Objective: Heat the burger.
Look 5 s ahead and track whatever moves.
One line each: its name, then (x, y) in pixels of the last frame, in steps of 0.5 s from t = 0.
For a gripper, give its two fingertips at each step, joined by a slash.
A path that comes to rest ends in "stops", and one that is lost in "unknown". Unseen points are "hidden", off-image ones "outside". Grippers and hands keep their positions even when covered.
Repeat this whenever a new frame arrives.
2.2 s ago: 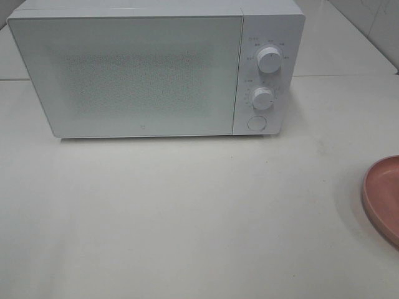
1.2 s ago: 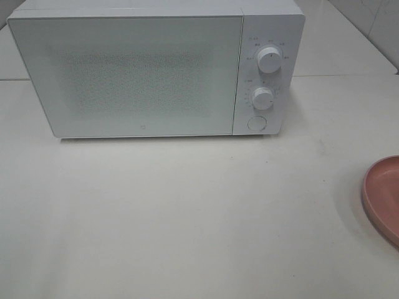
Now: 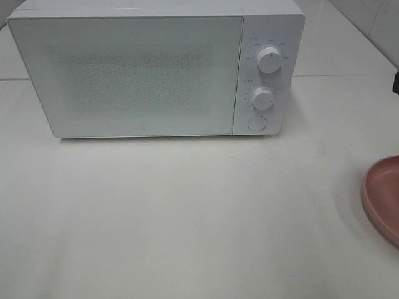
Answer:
black robot gripper: outside outside (353, 77)/(398, 81) (303, 117)/(388, 119) (285, 121)/(370, 121) (278, 123)/(362, 123) (262, 127)/(345, 126) (253, 123)/(335, 122) (248, 110)/(326, 109) (244, 98)/(319, 98) (247, 102)/(311, 109)

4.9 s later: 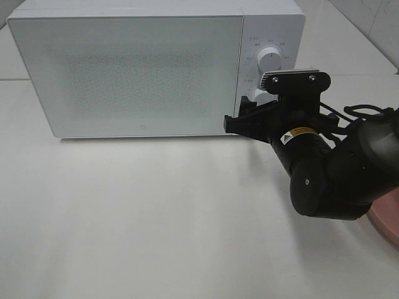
white microwave door: (133, 77) (133, 77) (133, 77) (133, 77) (133, 77) (133, 77) (133, 78) (128, 88) (102, 123) (73, 139) (45, 156)
black robot gripper: (244, 98)/(318, 101) (257, 117)/(282, 140) (264, 132)/(267, 137) (261, 131)/(263, 136) (263, 120)/(264, 124) (260, 122)/(261, 126) (257, 121)/(258, 125) (255, 120)/(257, 124) (256, 123)/(258, 126) (264, 131)/(265, 135) (271, 140)/(272, 144)

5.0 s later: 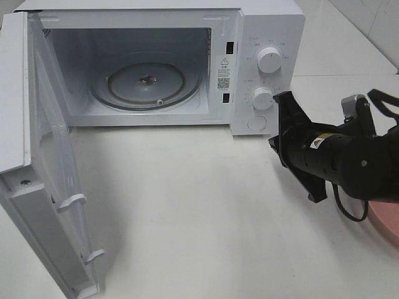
black robot gripper: (271, 140)/(272, 144) (277, 171)/(282, 174) (314, 202)/(327, 199) (346, 207)/(372, 196) (345, 216)/(381, 200) (345, 222)/(389, 205) (345, 224)/(394, 211) (359, 221)/(385, 213) (371, 220)/(380, 214) (377, 224)/(384, 217) (381, 226)/(387, 219)

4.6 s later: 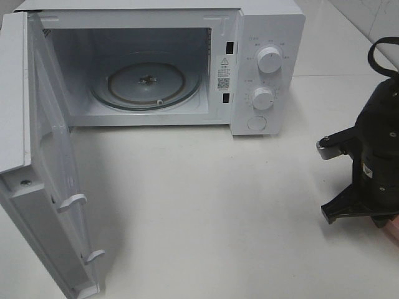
pink plate: (395, 201) hidden hidden (374, 190) (339, 201) (301, 207) (264, 214) (239, 201) (216, 184) (218, 189) (201, 178)
burger: hidden hidden hidden (386, 155) (340, 168) (294, 171) (248, 174) (218, 167) (191, 156) (193, 163) (180, 151)
black robot gripper: (378, 225)/(385, 218) (382, 227)/(388, 219) (382, 229)/(387, 221) (364, 236)/(369, 226) (343, 244)/(348, 233) (319, 249)/(323, 237) (295, 253)/(297, 240) (275, 234)/(278, 223) (256, 211)/(259, 199) (260, 211)/(262, 200) (250, 197)/(252, 186)

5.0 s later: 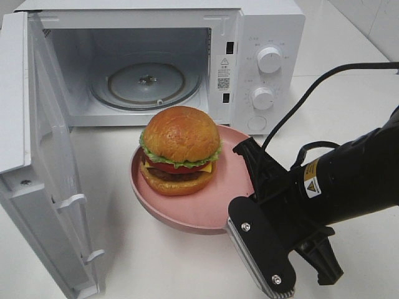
pink plate: (201, 178) (183, 161) (165, 144) (150, 122) (143, 102) (140, 89) (144, 81) (152, 75) (150, 76) (147, 80) (147, 80)
burger: (180, 151) (163, 134) (147, 118) (135, 96) (130, 78) (129, 66) (134, 59) (143, 54) (141, 56) (137, 59) (135, 60)
black robot gripper: (250, 197)/(252, 186) (226, 177)/(229, 167) (203, 158)/(205, 148) (182, 133)/(184, 124) (169, 113)/(171, 104) (159, 100)/(161, 92) (158, 91)/(160, 83) (164, 86)/(165, 78) (162, 87)/(163, 80) (156, 93)/(158, 77) (155, 100)/(158, 68)

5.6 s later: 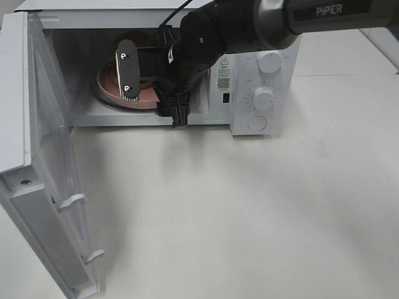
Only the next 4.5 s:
black robot gripper: (160, 108)/(162, 56) (178, 122)/(183, 59) (215, 148)/(226, 69) (255, 179)/(274, 89) (349, 226)/(376, 128) outside outside outside outside outside

